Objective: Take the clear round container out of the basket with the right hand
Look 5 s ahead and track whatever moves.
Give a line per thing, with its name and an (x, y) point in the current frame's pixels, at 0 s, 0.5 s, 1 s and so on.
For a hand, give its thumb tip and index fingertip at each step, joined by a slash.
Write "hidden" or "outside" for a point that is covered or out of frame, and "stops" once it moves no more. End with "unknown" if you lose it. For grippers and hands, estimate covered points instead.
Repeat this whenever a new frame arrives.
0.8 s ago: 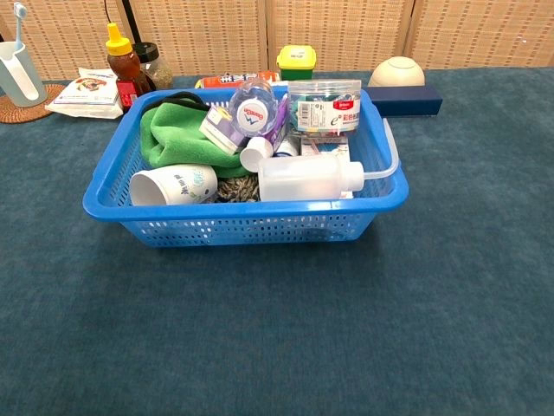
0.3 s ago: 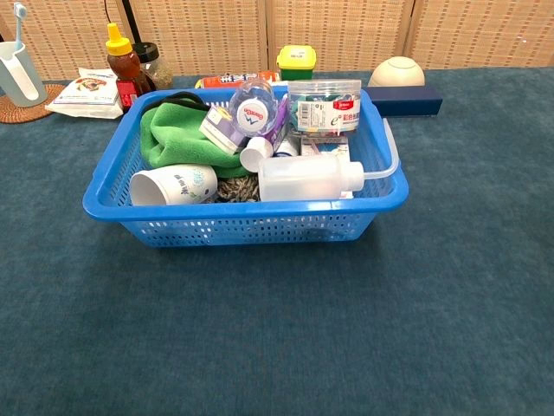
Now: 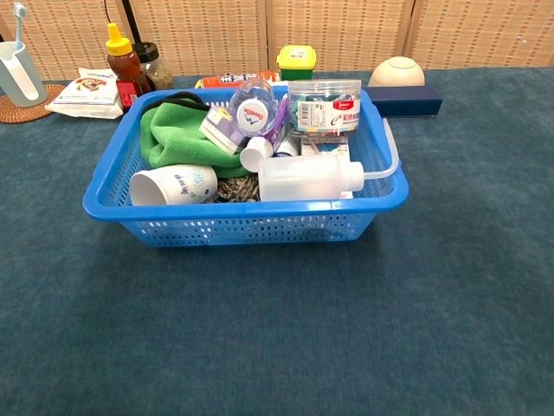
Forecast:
clear water bottle with white cap: (254, 106) (254, 106) (254, 106) (254, 106) (254, 106) (248, 91) hidden (459, 27) (463, 72) (464, 98) (463, 88)
right robot hand: outside (375, 135)/(362, 2) (318, 146)/(269, 28) (283, 148)/(219, 39) (265, 146)/(206, 43) (246, 126)/(210, 60) (280, 45)/(261, 28) (395, 32)/(379, 9) (466, 90)/(438, 49) (489, 127)/(435, 59) (476, 119)/(410, 23)

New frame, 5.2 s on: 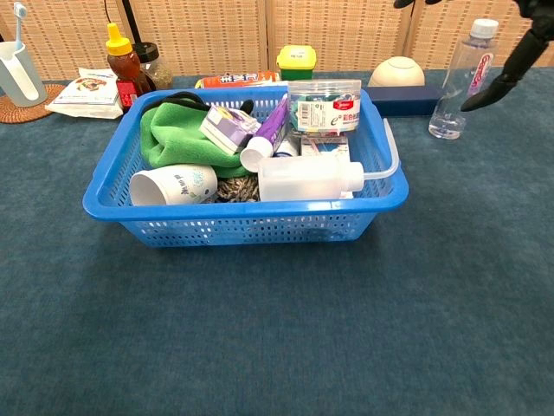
clear round container of binder clips: (324, 108) (324, 108) (324, 108) (324, 108) (322, 108) (322, 96) (355, 44) (449, 35) (474, 93) (478, 114) (465, 145)
right robot hand: (461, 108)/(395, 5) (370, 96)/(320, 22) (341, 116)/(303, 52) (330, 122)/(297, 63) (321, 118)/(296, 73) (318, 103)/(299, 71) (350, 49)/(331, 22) (444, 33)/(426, 14) (469, 100)/(448, 66) (486, 111)/(447, 48) (517, 107)/(467, 27)

